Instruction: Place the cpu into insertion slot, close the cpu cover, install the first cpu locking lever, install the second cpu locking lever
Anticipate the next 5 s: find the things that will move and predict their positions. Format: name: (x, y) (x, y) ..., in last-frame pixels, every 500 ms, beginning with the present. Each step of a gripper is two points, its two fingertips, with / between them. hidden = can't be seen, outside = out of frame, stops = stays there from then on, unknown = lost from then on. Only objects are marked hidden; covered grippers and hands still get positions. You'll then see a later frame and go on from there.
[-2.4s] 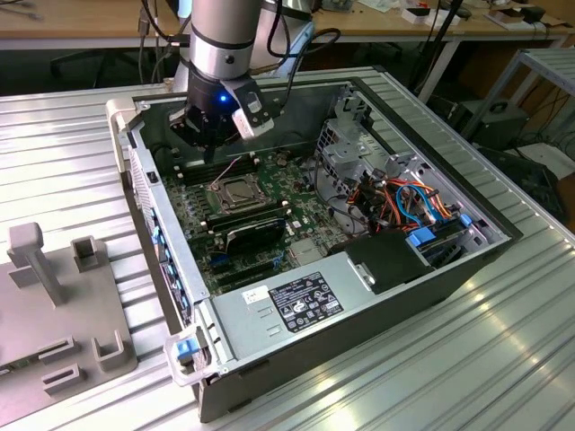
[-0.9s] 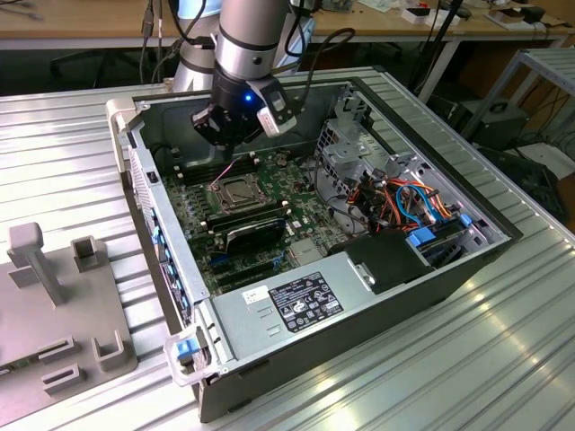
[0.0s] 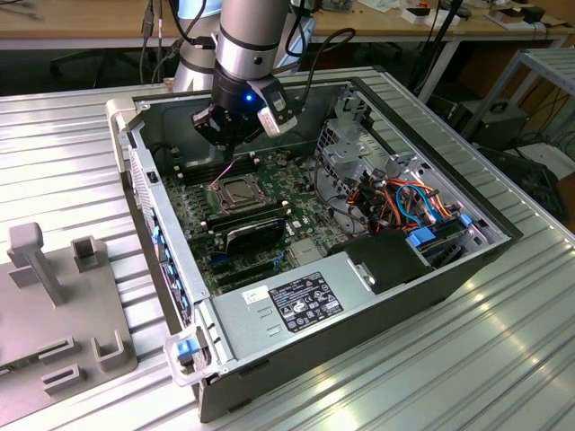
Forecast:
gripper: (228, 155)/(227, 155) (229, 156)/(229, 156) (232, 159)/(232, 159) (236, 162)/(235, 162) (239, 164)/(238, 164) (241, 167)/(241, 167) stops

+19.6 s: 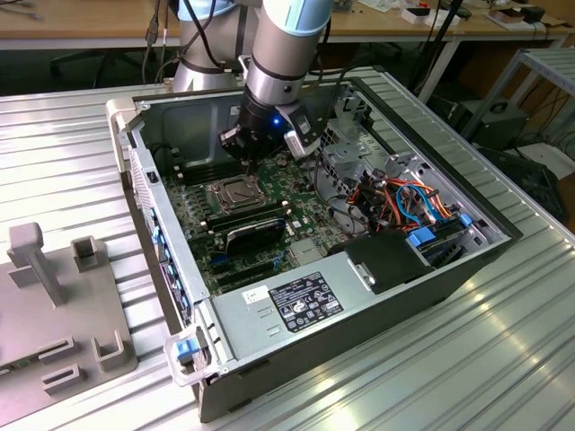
gripper: (250, 169)/(249, 169) (251, 171)/(250, 171) (251, 172)/(251, 172) (251, 172)/(251, 172) (252, 172)/(251, 172) (252, 173)/(252, 173) (253, 174)/(253, 174) (255, 177)/(254, 177) (257, 179)/(256, 179) stops

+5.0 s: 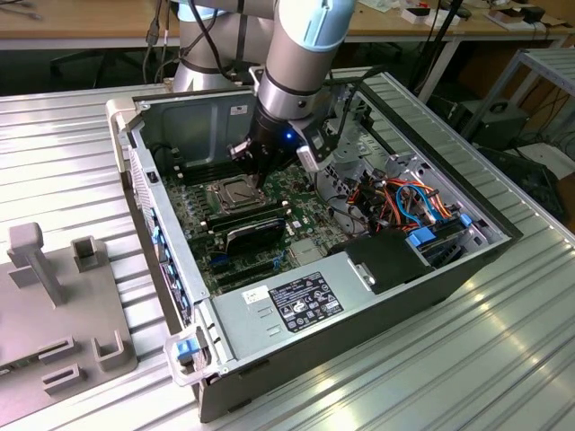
gripper: (258, 182)/(258, 182) (259, 180)/(259, 180) (261, 184)/(261, 184) (263, 186)/(262, 186) (263, 186)/(262, 186) (264, 187)/(263, 187) (264, 192)/(263, 192) (252, 197)/(252, 197) (245, 200)/(244, 200) (236, 204)/(235, 204) (235, 205)/(234, 205)

